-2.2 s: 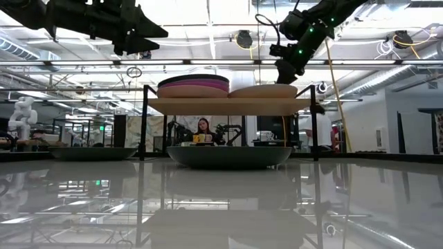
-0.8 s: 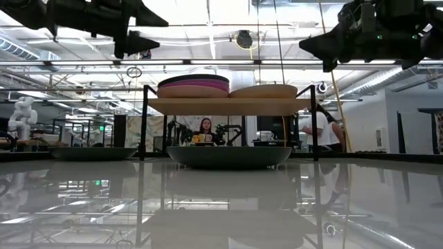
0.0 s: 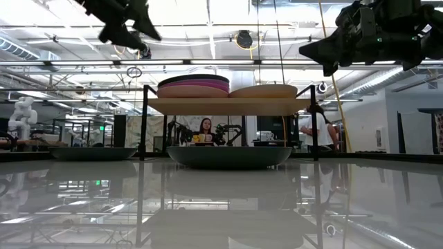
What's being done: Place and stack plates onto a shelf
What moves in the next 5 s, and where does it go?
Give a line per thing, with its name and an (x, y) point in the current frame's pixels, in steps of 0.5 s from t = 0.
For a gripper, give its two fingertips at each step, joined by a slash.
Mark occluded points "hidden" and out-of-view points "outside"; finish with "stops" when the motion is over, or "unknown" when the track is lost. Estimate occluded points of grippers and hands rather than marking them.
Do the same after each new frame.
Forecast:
dark green plate: (93, 154) (93, 154) (93, 154) (93, 154) (92, 144) (88, 94) (175, 29) (223, 37) (257, 64) (264, 75) (263, 83)
robot's left gripper: (148, 50)/(162, 40) (115, 80)/(130, 82) (84, 124)/(101, 133) (87, 148)/(105, 155) (91, 154)/(92, 155) (104, 105)/(105, 105) (193, 12)/(193, 12) (245, 20)/(245, 20) (268, 45)/(269, 45) (265, 52)/(268, 52) (246, 23)/(254, 19)
robot's right gripper: (300, 50)/(300, 51) (300, 50)/(300, 51) (300, 50)/(300, 51) (300, 50)/(300, 51) (300, 50)/(300, 51) (300, 50)/(300, 51) (300, 47)/(300, 48) (315, 33)/(315, 34) stops

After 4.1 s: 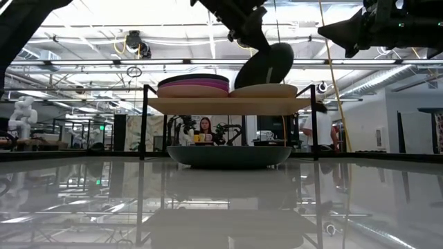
dark green plate: (264, 69) (263, 77) (263, 84) (263, 91) stops
robot's left gripper: (269, 49)/(270, 49) (264, 53)/(268, 52) (238, 8)/(245, 2) outside (180, 17)/(184, 3) (180, 21)/(184, 7) (180, 22)/(184, 9) stops
robot's right gripper: (318, 32)/(318, 33) (318, 32)/(318, 33) (318, 37)/(317, 38) (317, 34)/(317, 34) (302, 5)/(302, 7) (335, 52)/(333, 53) (420, 95)/(417, 97) outside outside outside outside

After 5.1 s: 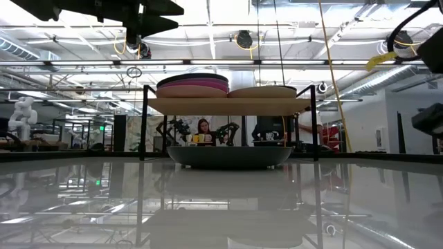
teal plate: hidden hidden hidden (270, 9) (267, 55) (265, 82) (263, 88) stops
robot's left gripper: (179, 24)/(184, 11) (179, 24)/(184, 12) (179, 32)/(185, 20) (179, 35)/(185, 24) (178, 40)/(184, 29) (178, 41)/(184, 31) (178, 42)/(184, 32) (198, 40)/(203, 29) (235, 86)/(235, 81) (226, 140)/(220, 143) (208, 156)/(207, 156)
robot's right gripper: outside outside (306, 44)/(306, 44) outside (279, 45)/(279, 45) (279, 74)/(279, 74) (277, 61)/(282, 62) (292, 11)/(291, 17) (307, 23)/(305, 29) (310, 35)/(308, 40) (310, 34)/(308, 40)

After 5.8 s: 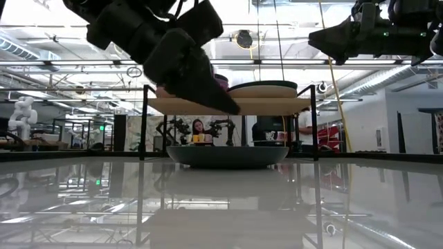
robot's left gripper: (238, 110)/(238, 110) (249, 91)/(250, 89) (214, 122)/(213, 122) (215, 130)/(215, 129) (228, 120)/(228, 119) (223, 123)/(224, 122) (228, 119)/(229, 118) (231, 116)/(232, 115) (233, 113)/(235, 112) (225, 121)/(232, 116) (211, 139)/(216, 130)

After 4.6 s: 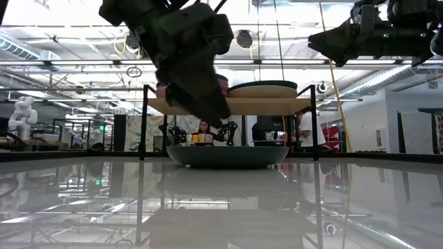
dark green plate: (228, 157) (228, 150) (211, 155) (222, 113) (234, 96) (245, 87) (255, 78) (259, 79) (262, 82) stops
robot's left gripper: (221, 125)/(228, 115) (212, 152)/(217, 145) (216, 166)/(218, 165) (231, 121)/(231, 121) (240, 36)/(240, 37) (247, 40)/(247, 40) (261, 68)/(261, 68) (268, 69)/(268, 69) (266, 74)/(266, 74) (269, 78)/(269, 78) (264, 53)/(267, 51)

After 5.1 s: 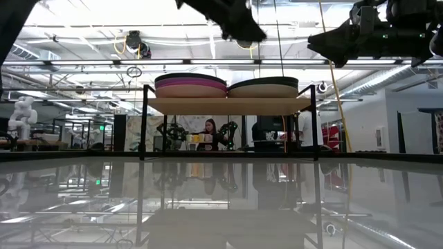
robot's left gripper: (262, 44)/(266, 41) (237, 3)/(237, 3) outside outside (127, 13)/(127, 12) (114, 25)/(114, 24) (118, 46)/(117, 45) (118, 65)/(118, 65) (117, 80)/(117, 79) stops
robot's right gripper: (309, 40)/(307, 45) (309, 40)/(307, 45) (309, 40)/(307, 46) (309, 41)/(307, 46) (312, 36)/(311, 42) (336, 30)/(332, 37) (350, 33)/(344, 42) (342, 57)/(336, 65) (341, 61)/(336, 69) stops

